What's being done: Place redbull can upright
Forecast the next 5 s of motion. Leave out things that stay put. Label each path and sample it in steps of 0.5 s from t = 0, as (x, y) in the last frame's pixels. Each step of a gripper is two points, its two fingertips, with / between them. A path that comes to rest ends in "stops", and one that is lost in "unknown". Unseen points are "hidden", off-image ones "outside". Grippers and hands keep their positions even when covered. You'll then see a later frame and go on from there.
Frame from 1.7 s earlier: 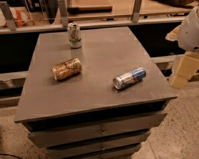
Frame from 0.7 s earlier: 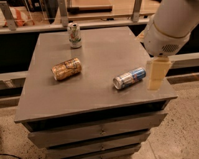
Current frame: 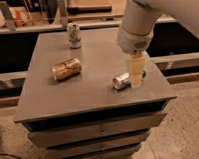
robot gripper with yellow fingers: (136, 87)/(114, 43) (138, 76)/(113, 38) (143, 71)/(117, 38) (149, 72)/(123, 41) (150, 75)/(123, 44) (148, 78)/(121, 48) (147, 84)/(121, 54) (144, 88)/(122, 59) (140, 86)/(125, 63) (136, 84)/(127, 67) (135, 83)/(128, 68)

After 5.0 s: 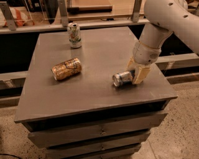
blue and silver Red Bull can: (129, 77) (127, 72) (128, 63) (131, 54) (129, 52) (130, 40) (128, 37) (126, 37) (124, 39) (125, 44) (126, 49)
robot gripper with yellow fingers: (135, 83)/(128, 68) (134, 78)/(124, 63) (137, 66)/(124, 53) (140, 56)/(124, 45) (139, 54)/(123, 43) (139, 42)/(125, 31) (137, 38)/(123, 28) (135, 37)/(120, 29) (133, 35)/(118, 33) (134, 39)/(118, 40) (135, 43)/(118, 47)

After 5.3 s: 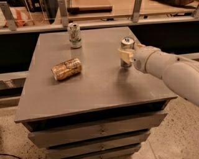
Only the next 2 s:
blue and silver Red Bull can: (127, 52) (127, 55) (127, 57) (127, 57) (129, 57)
robot gripper with yellow fingers: (135, 46)/(118, 51) (135, 48)/(118, 54) (135, 49)/(119, 55) (137, 48)/(115, 57) (144, 44)/(106, 64)

